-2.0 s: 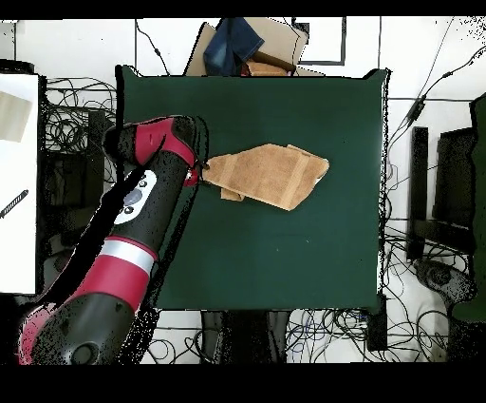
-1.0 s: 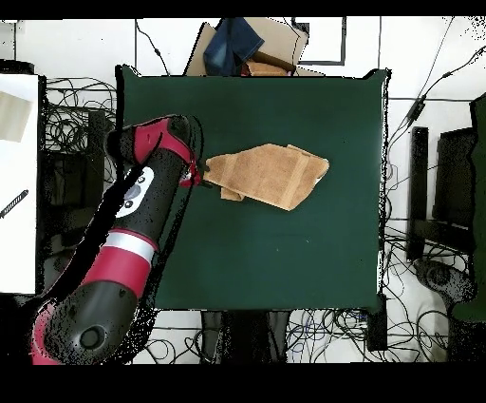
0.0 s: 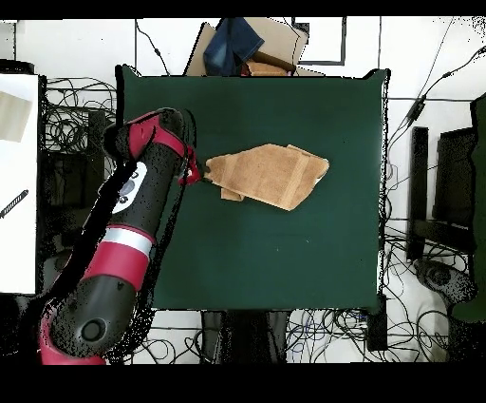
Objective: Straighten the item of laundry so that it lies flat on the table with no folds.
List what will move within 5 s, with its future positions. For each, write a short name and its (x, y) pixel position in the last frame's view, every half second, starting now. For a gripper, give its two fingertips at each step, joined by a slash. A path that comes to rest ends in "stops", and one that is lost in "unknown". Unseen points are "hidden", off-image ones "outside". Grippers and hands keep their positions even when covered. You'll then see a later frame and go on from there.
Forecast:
gripper: (207, 170)/(210, 180) (210, 172)/(210, 172) (210, 172)/(210, 172) (210, 169)/(213, 180) (210, 169)/(213, 180) (210, 169)/(213, 180) (210, 169)/(213, 180) (199, 165)/(203, 177) stops

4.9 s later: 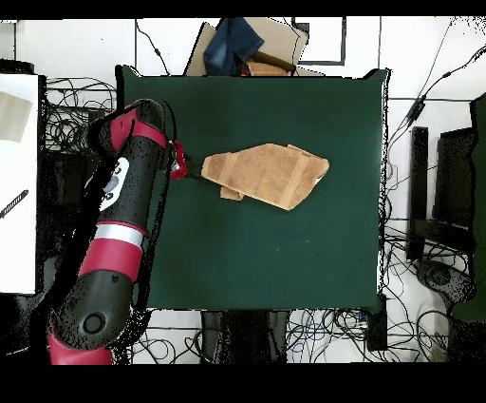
gripper: (197, 163)/(200, 174) (197, 163)/(200, 174) (197, 163)/(200, 174) (197, 163)/(200, 174) (197, 163)/(201, 173) (199, 159)/(202, 168) (201, 159)/(201, 159) stops

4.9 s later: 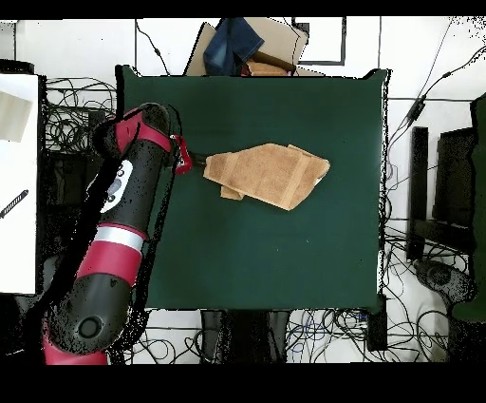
gripper: (201, 159)/(202, 161) (201, 159)/(202, 162) (202, 160)/(203, 165) (209, 161)/(212, 173) (209, 164)/(212, 176) (211, 168)/(211, 168) (212, 167)/(212, 167) (212, 167)/(212, 167) (212, 167)/(212, 167) (216, 159)/(216, 159) (220, 152)/(220, 152)

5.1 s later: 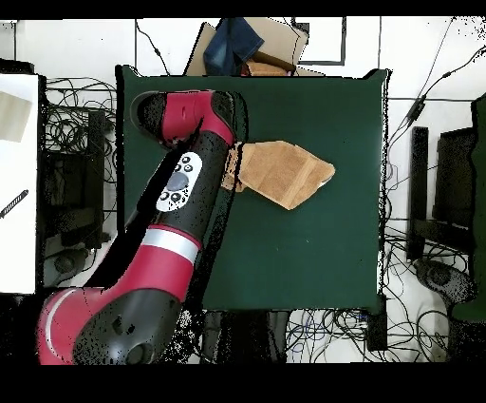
tan towel: (274, 171) (275, 171) (276, 171) (277, 172) (277, 174) (277, 175) (276, 175) (274, 175) (267, 175) (254, 175) (240, 176)
gripper: (220, 152)/(220, 152) (219, 150)/(219, 150) (226, 150)/(226, 150) (250, 155)/(250, 155) (267, 166)/(267, 166) (258, 163)/(258, 163) (250, 171)/(250, 171) (241, 170)/(241, 170) (226, 170)/(226, 170) (206, 173)/(206, 173) (194, 171)/(194, 171)

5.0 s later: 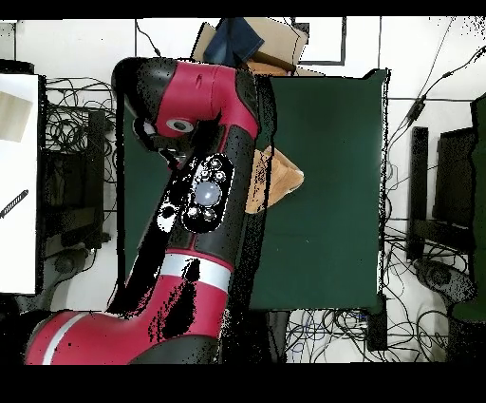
tan towel: (240, 176) (235, 176) (233, 174) (238, 171) (256, 167) (277, 163) (283, 159) (285, 156) (287, 152) stops
gripper: (195, 172)/(195, 172) (189, 171)/(189, 171) (194, 170)/(194, 170) (227, 163)/(227, 163) (277, 164)/(277, 164) (318, 171)/(318, 171) (324, 167)/(324, 167) (319, 154)/(319, 154) (317, 158)/(317, 158) (319, 157)/(319, 157) (324, 142)/(324, 142)

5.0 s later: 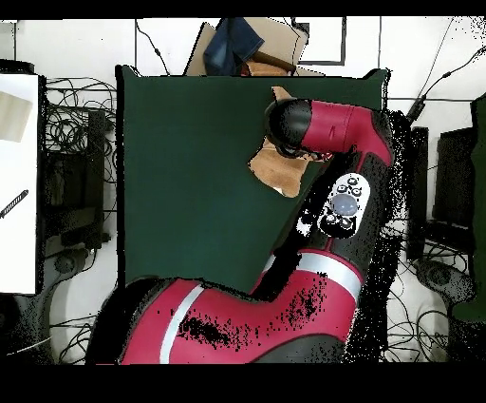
tan towel: (287, 149) (288, 150) (292, 154) (319, 161) (340, 176) (342, 180) (336, 179) (333, 182) (333, 189) (334, 198) (336, 201)
gripper: (324, 142)/(324, 142) (327, 153)/(327, 153) (346, 173)/(346, 173) (368, 195)/(368, 195) (381, 212)/(381, 212) (383, 209)/(383, 209) (368, 204)/(368, 204) (365, 208)/(365, 208) (367, 217)/(367, 217) (367, 223)/(367, 223) (373, 216)/(373, 216)

